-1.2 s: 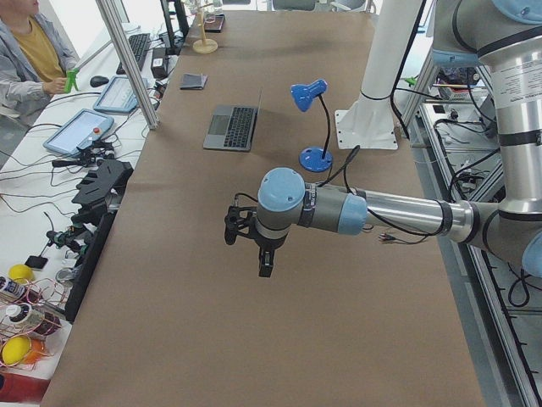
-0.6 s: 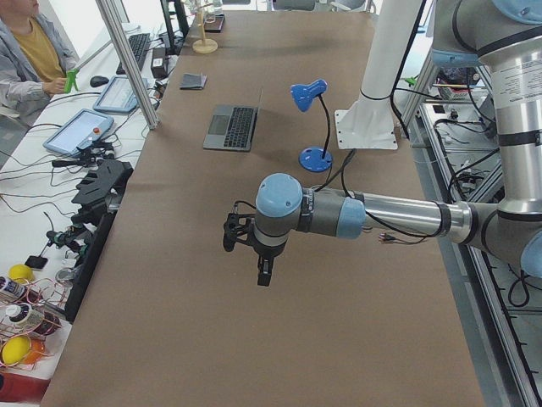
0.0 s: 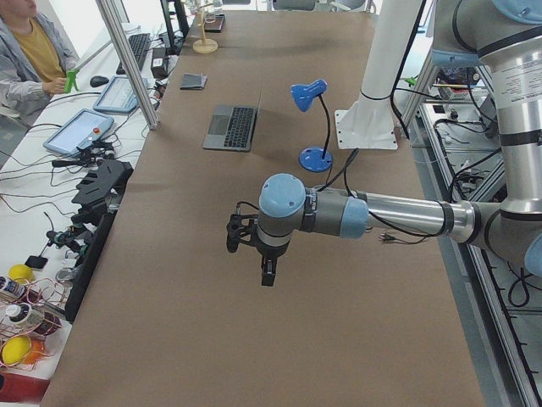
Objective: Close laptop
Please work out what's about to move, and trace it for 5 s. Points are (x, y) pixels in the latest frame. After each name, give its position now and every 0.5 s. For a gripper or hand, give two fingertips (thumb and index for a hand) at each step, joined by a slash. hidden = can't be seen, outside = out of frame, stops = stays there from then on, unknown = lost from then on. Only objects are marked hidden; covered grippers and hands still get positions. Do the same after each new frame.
human hand: (67, 79)/(70, 82) (67, 79)/(70, 82) (67, 79)/(70, 82) (67, 79)/(70, 82) (67, 79)/(70, 82) (67, 79)/(70, 82) (67, 79)/(70, 82) (67, 79)/(70, 82) (67, 79)/(70, 82) (67, 79)/(71, 82) (82, 75)/(89, 73)
robot's left gripper: (266, 280)/(268, 249) (266, 279)/(268, 248) (265, 254)/(266, 225) (264, 188)/(263, 164) (273, 142)/(271, 129) (278, 126)/(278, 126) (277, 124)/(277, 124) (270, 118)/(270, 118) (260, 114)/(260, 114) (248, 112)/(248, 112) (235, 116)/(235, 116)
robot's right gripper: (275, 4)/outside (275, 5)/outside (273, 6)/(270, 1) (271, 20)/(270, 15) (279, 44)/(279, 42) (288, 66)/(288, 66) (286, 77)/(286, 77) (280, 79)/(280, 79) (273, 80)/(273, 80) (262, 79)/(262, 79) (246, 81)/(246, 81)

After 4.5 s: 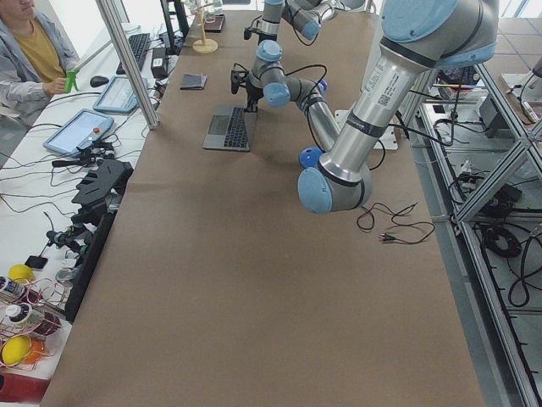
human hand: (67, 79)/(70, 82) (82, 75)/(88, 73) (91, 74)/(100, 72) (96, 76)/(106, 75) stops
robot's left gripper: (248, 112)/(248, 112) (235, 116)/(235, 116) (222, 129)/(222, 129) (215, 139)/(215, 139) (215, 140)/(215, 140) (215, 135)/(215, 131) (224, 160)/(230, 142) (252, 244)/(263, 218) (265, 287)/(273, 256) (259, 285)/(267, 255) (259, 286)/(268, 255)
robot's right gripper: (262, 79)/(262, 79) (246, 81)/(246, 81) (232, 91)/(232, 91) (225, 100)/(225, 100) (226, 103)/(226, 103) (223, 75)/(223, 75) (237, 28)/(239, 25) (261, 8)/(259, 2) (270, 8)/(267, 1) stops

